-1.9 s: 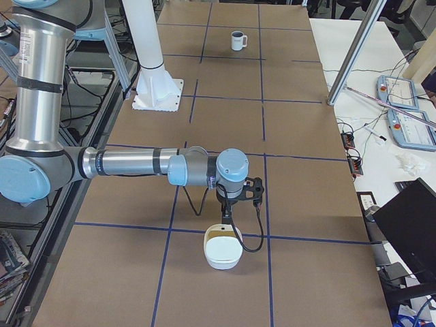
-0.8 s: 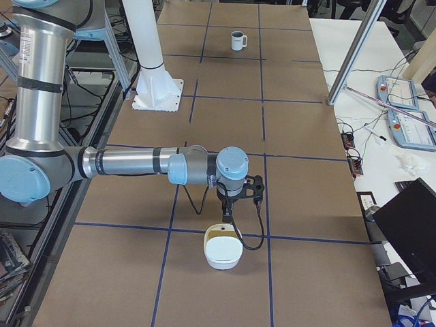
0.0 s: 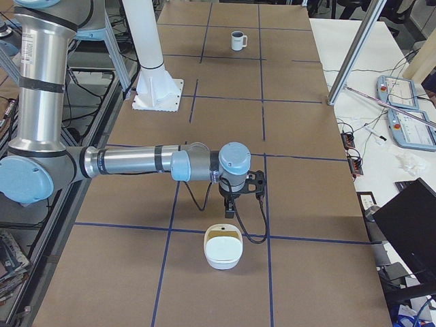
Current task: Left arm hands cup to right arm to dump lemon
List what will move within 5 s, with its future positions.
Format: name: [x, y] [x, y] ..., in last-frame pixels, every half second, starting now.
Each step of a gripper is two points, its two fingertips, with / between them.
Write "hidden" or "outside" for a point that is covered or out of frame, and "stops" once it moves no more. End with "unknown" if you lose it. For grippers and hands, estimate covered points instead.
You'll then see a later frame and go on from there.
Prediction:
white mug: [238, 41] [238, 41] [238, 41] [238, 41] [238, 41] [238, 41] [238, 41] [238, 41] [244, 41] [252, 45] [254, 49]
robot's left gripper: outside/[237, 0] outside/[237, 0] outside/[238, 2] [241, 6]/[241, 11] [237, 22]/[238, 27] [235, 30]/[237, 36] [236, 33]/[237, 38] [236, 37]/[237, 38] [241, 37]/[241, 37] [250, 40]/[250, 41] [250, 46]/[251, 46]
robot's right gripper: [229, 190]/[229, 213] [230, 187]/[231, 210] [230, 185]/[231, 208] [232, 181]/[234, 203] [232, 179]/[235, 201] [231, 178]/[235, 200] [231, 178]/[234, 200] [231, 177]/[235, 199] [240, 158]/[244, 177] [249, 133]/[253, 150] [245, 105]/[251, 120]

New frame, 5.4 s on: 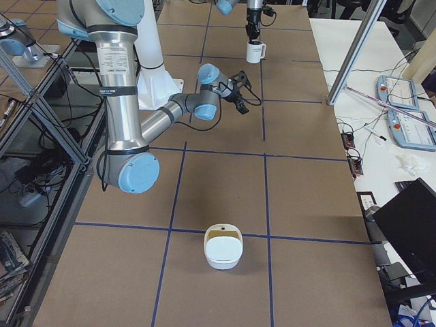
white mug: [255, 52] [249, 58] [243, 64] [238, 68] [236, 69] [233, 70] [230, 71] [229, 73] [228, 74] [228, 86] [228, 111]
robot's left gripper: [251, 49]/[251, 49] [249, 54]/[250, 54] [241, 58]/[242, 58] [233, 63]/[233, 63] [229, 65]/[229, 65] [225, 66]/[226, 66] [224, 66]/[224, 67] [223, 65]/[224, 66] [220, 59]/[228, 65] [228, 49]/[239, 55] [230, 49]/[241, 55]
robot's right gripper: [237, 94]/[244, 107] [225, 78]/[232, 89] [227, 74]/[232, 83] [228, 71]/[232, 80] [228, 73]/[232, 82] [227, 74]/[232, 83] [228, 74]/[232, 83] [228, 77]/[232, 84] [227, 78]/[231, 85] [227, 83]/[231, 91] [230, 102]/[234, 112]

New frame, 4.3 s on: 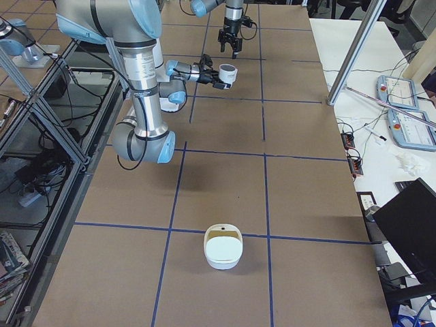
white mug: [228, 75] [228, 101] [228, 126] [229, 158] [231, 191] [229, 197] [228, 203] [227, 209] [227, 210] [224, 211] [221, 212]
yellow lemon: hidden hidden [228, 138] [228, 158] [228, 193] [227, 199] [226, 204] [225, 210] hidden hidden hidden
robot's left gripper: [224, 52]/[235, 58] [229, 49]/[240, 54] [231, 49]/[241, 55] stops
robot's right gripper: [227, 80]/[231, 87] [228, 91]/[232, 101] [231, 124]/[234, 135] [228, 157]/[231, 173] [231, 183]/[232, 203] [229, 187]/[227, 207] [231, 191]/[228, 208] [233, 194]/[228, 207] [234, 198]/[228, 204] [231, 203]/[226, 203] [227, 204]/[221, 200]

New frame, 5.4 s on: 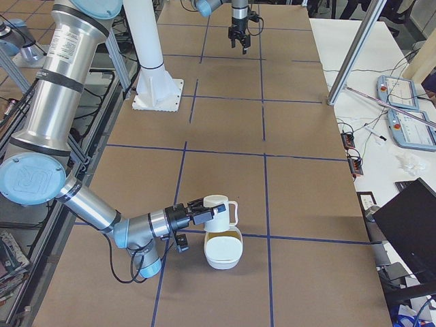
white mug: [218, 213] [226, 205] [234, 195] [252, 170] [263, 134] [252, 103] [244, 90] [238, 83] [232, 75] stops
robot's left gripper: [234, 49]/[244, 55] [234, 49]/[244, 55] [234, 48]/[244, 54] [233, 48]/[243, 54] [233, 48]/[243, 54] [233, 48]/[243, 53] [233, 47]/[242, 52] [233, 54]/[242, 59] [233, 57]/[242, 63] [228, 59]/[237, 65] [226, 61]/[233, 67]
robot's right gripper: [226, 206]/[220, 199] [228, 202]/[223, 197] [241, 179]/[234, 187] [257, 152]/[250, 166] [265, 122]/[260, 140] [253, 98]/[252, 113] [236, 86]/[238, 98] [233, 81]/[235, 89] [233, 78]/[235, 86] stops

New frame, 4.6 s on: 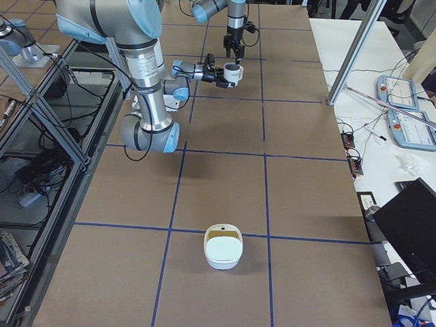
white mug: [232, 74] [232, 73] [232, 73] [232, 73] [232, 73] [233, 67] [234, 56] [235, 47] [235, 40] [235, 34] [236, 34]
robot's left gripper: [228, 59]/[236, 65] [226, 61]/[233, 67] [226, 64]/[230, 68] [228, 66]/[228, 66] [228, 66]/[228, 66] [226, 62]/[226, 62] [228, 51]/[228, 51] [233, 38]/[233, 39] [234, 31]/[234, 32] stops
robot's right gripper: [233, 77]/[235, 85] [233, 76]/[235, 84] [233, 76]/[235, 84] [233, 76]/[235, 84] [231, 78]/[233, 87] [228, 85]/[230, 93] [233, 82]/[235, 92] [245, 81]/[248, 93] [253, 91]/[256, 103] [257, 86]/[260, 100] [257, 86]/[259, 100]

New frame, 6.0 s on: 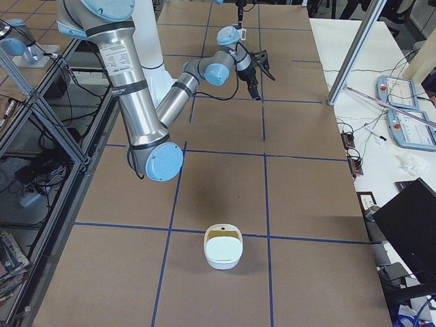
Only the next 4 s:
robot's left gripper: [239, 26]/[239, 27] [243, 15]/[243, 20] [248, 1]/[247, 6] outside outside stops
robot's right gripper: [256, 86]/[258, 100] [257, 87]/[258, 102] [256, 112]/[258, 128] [237, 160]/[239, 179] [215, 192]/[215, 215] [205, 201]/[203, 225] stops

